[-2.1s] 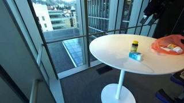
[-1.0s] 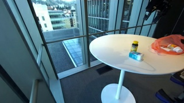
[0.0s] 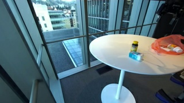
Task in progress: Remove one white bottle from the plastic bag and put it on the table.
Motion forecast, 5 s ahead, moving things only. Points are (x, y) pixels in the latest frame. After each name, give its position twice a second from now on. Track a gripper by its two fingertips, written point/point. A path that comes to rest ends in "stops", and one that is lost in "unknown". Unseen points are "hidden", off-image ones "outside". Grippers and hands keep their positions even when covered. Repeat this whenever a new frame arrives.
gripper: (171, 24)/(158, 22) (179, 28)/(166, 26) (179, 28)/(166, 27) (178, 31)/(165, 30) (178, 36)/(165, 35) (179, 40)/(167, 40) (176, 43)/(165, 43) (176, 44)/(166, 44) (178, 45)/(167, 45) (179, 47)/(168, 46) (176, 49)/(169, 48)

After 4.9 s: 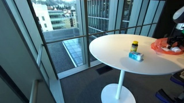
white bottle with yellow label: (174, 48) (172, 46) (169, 43) (166, 45) (163, 46) (159, 45) (155, 45) (149, 47) (147, 47) (147, 48) (147, 49)
gripper: (176, 49)/(169, 48) (174, 46)/(168, 45) (172, 44)/(165, 43) (169, 46)/(162, 46) (165, 46)/(158, 46) (162, 45)/(155, 45) (157, 44)/(151, 45) (151, 47)/(146, 47) (150, 47)/(144, 47) (153, 44)/(144, 44) (159, 38)/(149, 38)

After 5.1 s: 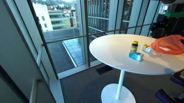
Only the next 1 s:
gripper: (162, 36)/(152, 36) (172, 29)/(162, 30) (180, 22)/(169, 24)

